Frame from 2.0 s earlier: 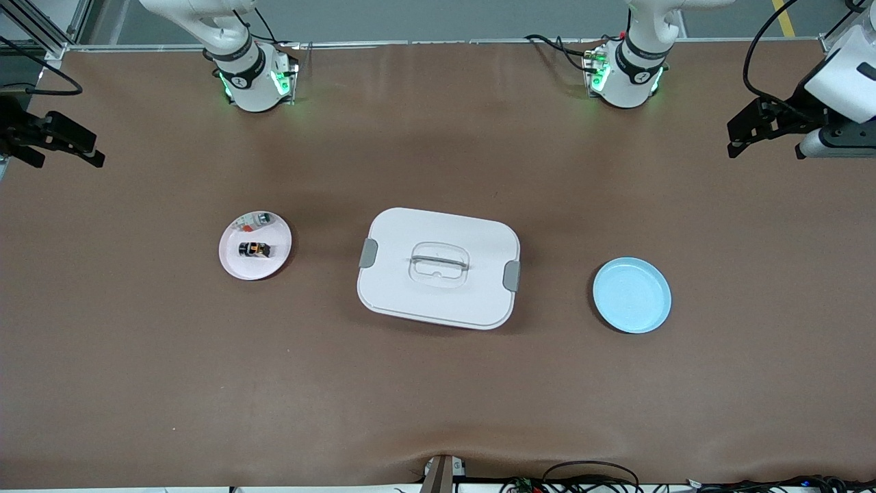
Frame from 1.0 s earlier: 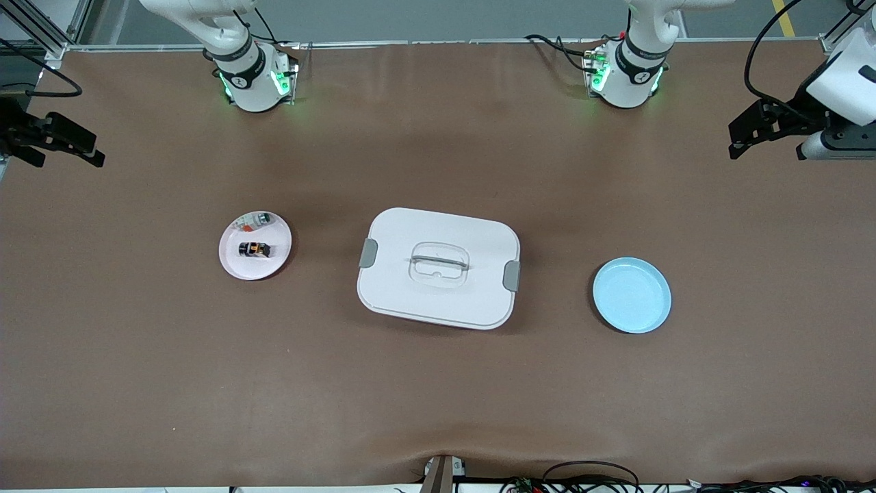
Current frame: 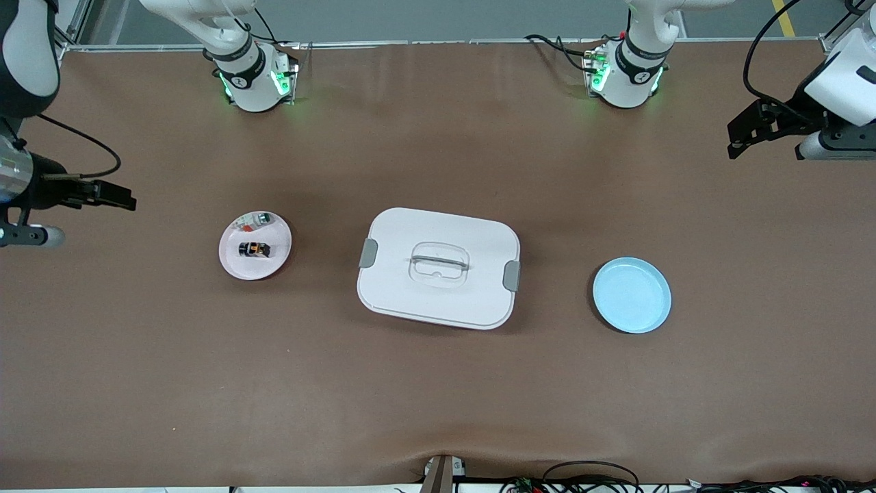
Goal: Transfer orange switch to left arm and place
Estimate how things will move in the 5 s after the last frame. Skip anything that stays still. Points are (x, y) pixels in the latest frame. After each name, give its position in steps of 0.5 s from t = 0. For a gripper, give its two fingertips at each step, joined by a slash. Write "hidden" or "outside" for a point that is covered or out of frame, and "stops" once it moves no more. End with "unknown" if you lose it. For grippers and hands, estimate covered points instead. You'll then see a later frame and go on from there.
robot's right gripper: (83, 204)/(132, 206) (126, 229)/(169, 231) (172, 239)/(209, 241) (203, 240)/(237, 244) (220, 243)/(255, 245) (225, 247)/(258, 250) (228, 248)/(261, 251) (230, 249)/(263, 251) (231, 248)/(264, 251) (238, 249)/(262, 252) (241, 245)/(265, 249)

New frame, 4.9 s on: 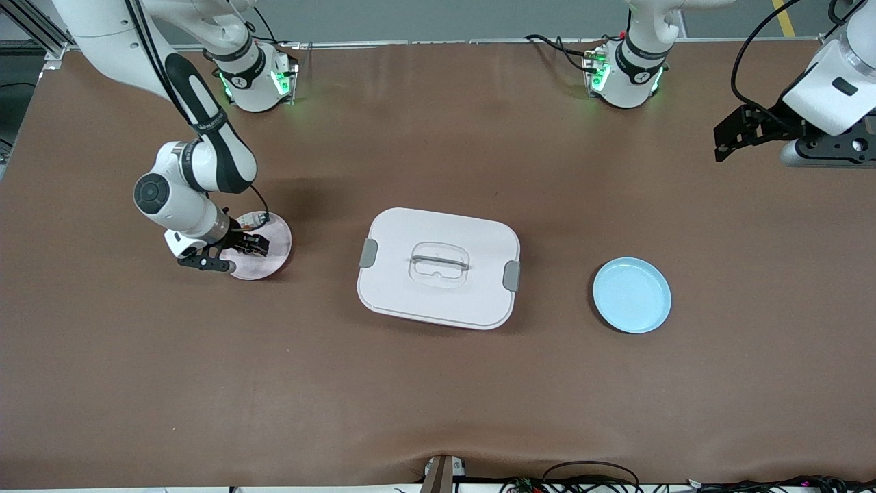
orange and black switch: (255, 248) (257, 242) (269, 238) (325, 229) (386, 221) (446, 226) (486, 230) (497, 227) (505, 227) (509, 229) (512, 232)
robot's left gripper: (719, 157)/(780, 159) (719, 157)/(780, 159) (719, 157)/(780, 159) (719, 157)/(780, 159) (681, 150)/(736, 155) (620, 139)/(671, 153) (586, 153)/(629, 172) (561, 183)/(599, 201) (532, 190)/(571, 211) (513, 203)/(552, 224) (495, 214)/(529, 232)
robot's right gripper: (240, 247)/(263, 250) (244, 238)/(267, 243) (255, 226)/(277, 239) (314, 214)/(333, 235) (380, 198)/(393, 228) (449, 202)/(455, 238) (492, 204)/(494, 241) (502, 198)/(501, 238) (513, 199)/(511, 239) (516, 202)/(513, 242) (520, 203)/(517, 244)

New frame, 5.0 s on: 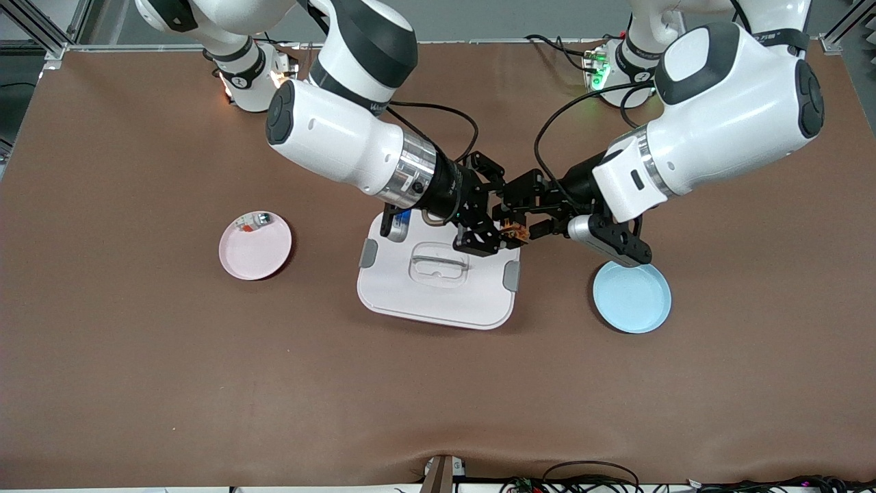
orange and black switch: (512, 231) (516, 234) (520, 236) (524, 239) hidden hidden hidden hidden (643, 273) (647, 276) (648, 281)
robot's left gripper: (495, 214)/(529, 232) (503, 222)/(520, 231) (503, 223)/(521, 232) (507, 227)/(526, 236) (520, 225)/(539, 235) (573, 221)/(590, 235) (622, 231)/(635, 247) (635, 248)/(644, 266) (638, 259)/(645, 277) (646, 268)/(651, 285) (651, 272)/(654, 288)
robot's right gripper: (520, 203)/(517, 244) (521, 205)/(517, 245) (521, 205)/(517, 246) (518, 197)/(513, 252) (471, 205)/(471, 259) (401, 196)/(416, 246) (313, 205)/(346, 239) (212, 225)/(254, 243) (142, 222)/(191, 229) (113, 216)/(165, 219) (98, 212)/(152, 212)

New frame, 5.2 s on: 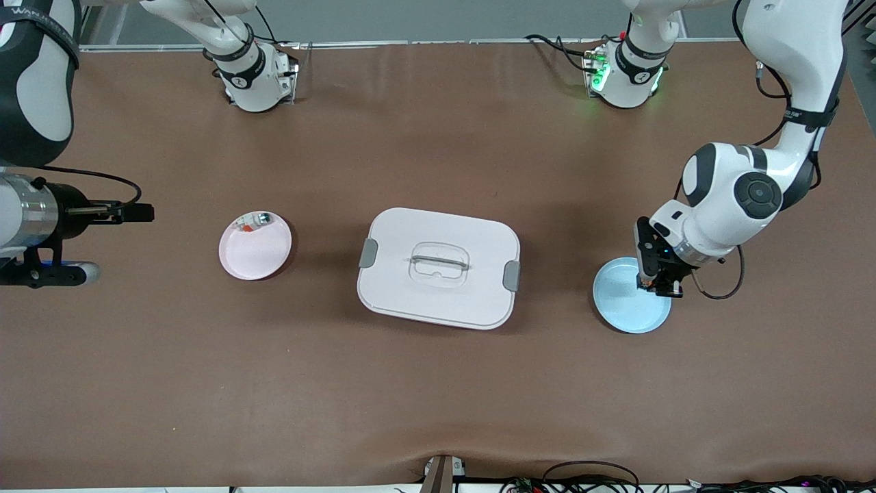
orange and black switch: (647, 282) (641, 288) (636, 290) stops
robot's left gripper: (648, 274)/(651, 290) (639, 279)/(640, 294) (634, 285)/(634, 299) (633, 284)/(633, 299) (631, 285)/(631, 299) (638, 276)/(640, 309) (643, 272)/(656, 308) (666, 257)/(690, 295) (673, 233)/(716, 260) (677, 214)/(728, 227) (705, 189)/(762, 195)
robot's right gripper: (95, 212)/(150, 212) (77, 202)/(134, 203) (51, 176)/(113, 179) (43, 174)/(104, 177) (45, 176)/(104, 181) (43, 183)/(102, 187) (44, 166)/(102, 170) (52, 163)/(106, 167) stops

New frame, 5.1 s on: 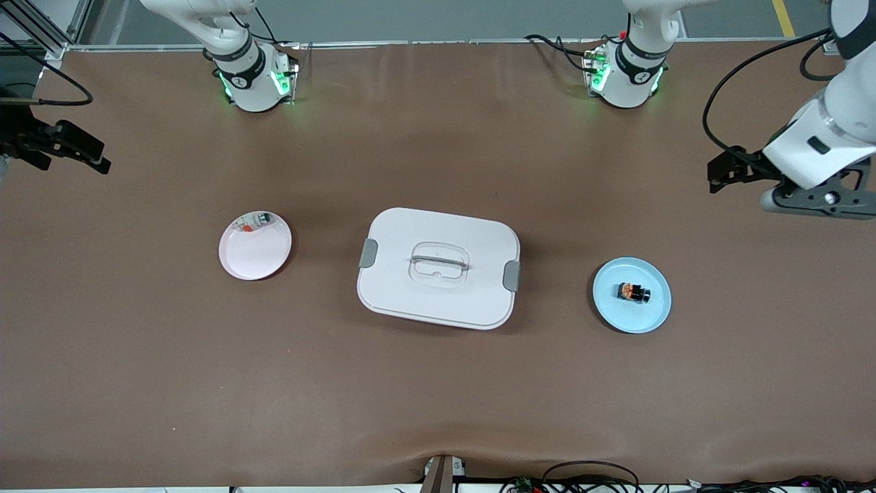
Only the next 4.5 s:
robot's left gripper: (715, 188)/(775, 193) (745, 185)/(808, 188) (747, 171)/(811, 174) (741, 159)/(806, 162) (726, 152)/(789, 152) (717, 158)/(778, 158) (719, 161)/(780, 161) (721, 161)/(781, 161) (724, 163)/(783, 162) (738, 165)/(797, 163)

